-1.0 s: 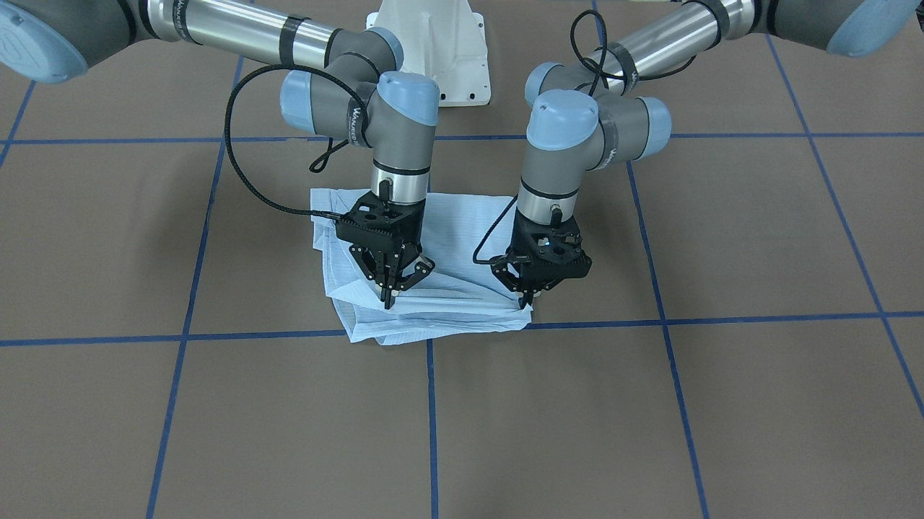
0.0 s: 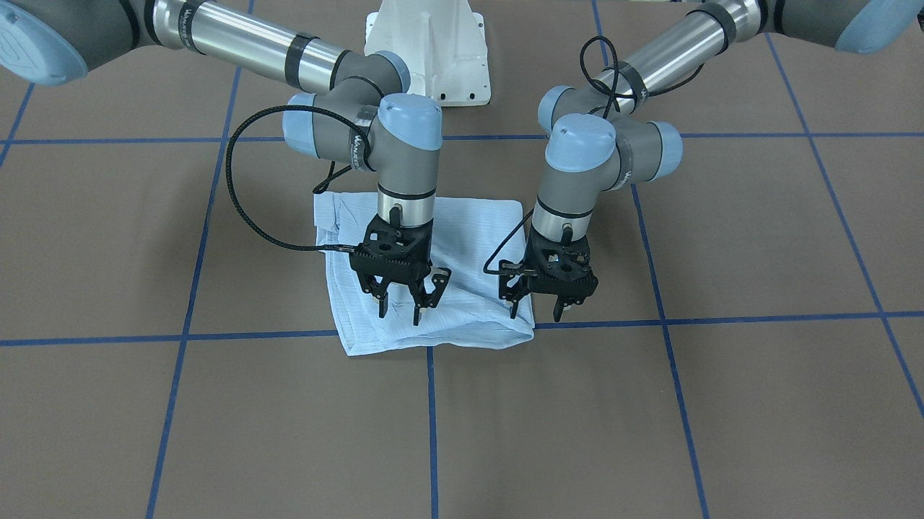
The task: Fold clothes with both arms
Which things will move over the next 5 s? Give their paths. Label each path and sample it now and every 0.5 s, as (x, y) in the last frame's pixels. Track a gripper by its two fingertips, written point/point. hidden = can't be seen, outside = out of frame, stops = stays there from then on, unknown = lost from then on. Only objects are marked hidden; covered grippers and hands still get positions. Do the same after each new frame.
robot's left gripper: (551, 320)/(518, 319) (569, 305)/(517, 297) (577, 295)/(523, 284) (637, 294)/(580, 276) (780, 285)/(717, 262) outside/(887, 227) outside outside outside outside outside
robot's right gripper: (411, 323)/(386, 318) (435, 316)/(381, 306) (422, 319)/(365, 311) (338, 299)/(275, 297) (192, 275)/(119, 281) outside outside outside outside stops

